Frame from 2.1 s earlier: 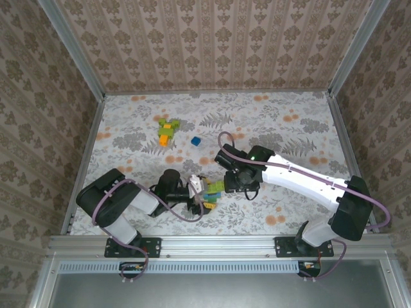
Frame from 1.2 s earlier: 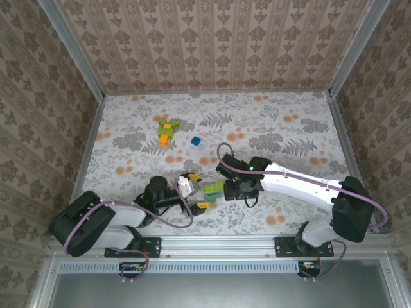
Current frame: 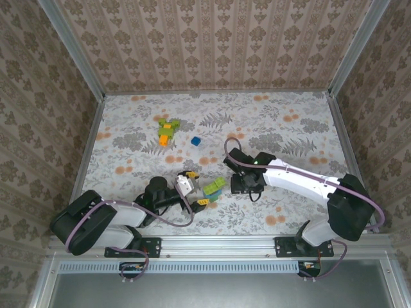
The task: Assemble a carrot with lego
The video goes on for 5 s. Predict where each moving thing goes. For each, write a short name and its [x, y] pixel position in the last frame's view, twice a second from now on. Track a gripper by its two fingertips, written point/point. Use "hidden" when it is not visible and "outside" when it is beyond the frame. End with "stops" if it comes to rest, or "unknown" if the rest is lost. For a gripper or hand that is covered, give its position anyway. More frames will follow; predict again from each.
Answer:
robot's right gripper: [237, 189]/[249, 188] [237, 194]/[250, 194] [231, 192]/[243, 191] [231, 188]/[243, 186] [227, 180]/[239, 179] [219, 172]/[231, 171] [212, 171]/[225, 168] [204, 145]/[219, 140] [194, 147]/[208, 139] [190, 144]/[202, 136] [192, 140]/[199, 136]

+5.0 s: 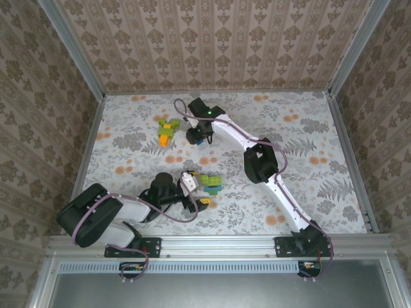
small blue lego brick: [199, 141] [202, 142] [218, 153] [234, 164] [247, 173] [248, 173] hidden hidden [249, 173] hidden hidden
robot's left gripper: [201, 179]/[210, 199] [201, 179]/[210, 199] [201, 178]/[210, 199] [201, 177]/[210, 198] [201, 177]/[211, 197] [201, 178]/[210, 198] [201, 178]/[210, 198] [202, 177]/[211, 197] [205, 170]/[213, 190] [210, 174]/[215, 193] [213, 179]/[215, 190]
robot's right gripper: [191, 140]/[199, 136] [196, 140]/[202, 137] [224, 146]/[231, 143] [241, 167]/[249, 165] [242, 169]/[251, 168] [242, 169]/[253, 168] [243, 172]/[253, 170] [245, 172]/[253, 171] [245, 172]/[252, 171] stops

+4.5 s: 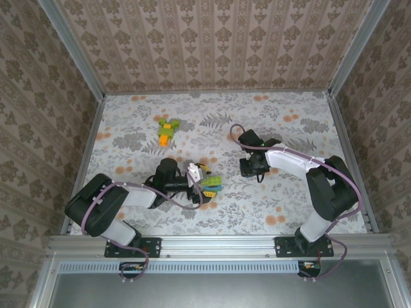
robot's left gripper: [210, 173]/[215, 193] [213, 179]/[215, 190] stops
robot's right gripper: [246, 172]/[252, 171] [244, 174]/[250, 173] [243, 177]/[248, 176] [227, 169]/[233, 168] [222, 177]/[226, 176] [224, 175]/[232, 173] [251, 154]/[264, 153] [248, 155]/[261, 152] [249, 153]/[262, 149] [250, 153]/[263, 149] [253, 153]/[260, 151]

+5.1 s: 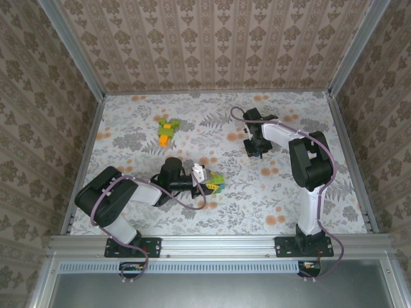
small blue lego brick: [257, 153] [248, 163] stops
robot's right gripper: [253, 154]/[259, 152] [244, 163]/[249, 164] [244, 163]/[251, 166] [247, 164]/[255, 167] [243, 160]/[252, 162] [240, 160]/[252, 159] [242, 165]/[253, 164] [242, 164]/[253, 163] stops

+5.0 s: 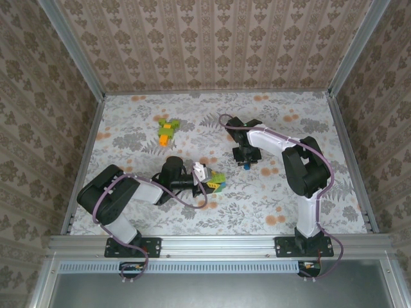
small blue lego brick: [247, 166] [246, 167] [244, 167] [248, 169] [254, 170] [257, 171] [257, 172] [257, 172] [257, 172] [254, 171] [249, 170]
robot's right gripper: [244, 164]/[250, 163] [244, 165]/[249, 165] [240, 164]/[244, 166] [248, 169]/[258, 172] [251, 166]/[261, 168] [251, 166]/[263, 164] [252, 171]/[264, 168] [254, 172]/[264, 169] [256, 173]/[263, 170] [255, 170]/[261, 169] [244, 166]/[248, 168]

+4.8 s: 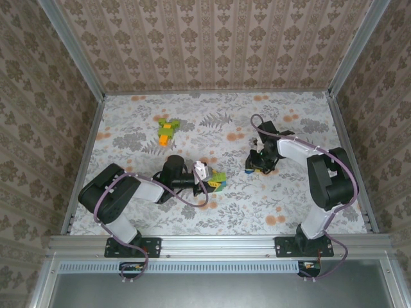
robot's right gripper: [248, 169]/[253, 170] [245, 166]/[251, 169] [251, 167]/[261, 169] [244, 162]/[255, 163] [240, 171]/[252, 170] [242, 173]/[254, 172] [242, 175]/[253, 174] [244, 176]/[252, 175] [246, 173]/[254, 172] [230, 166]/[238, 164] [225, 172]/[233, 171]

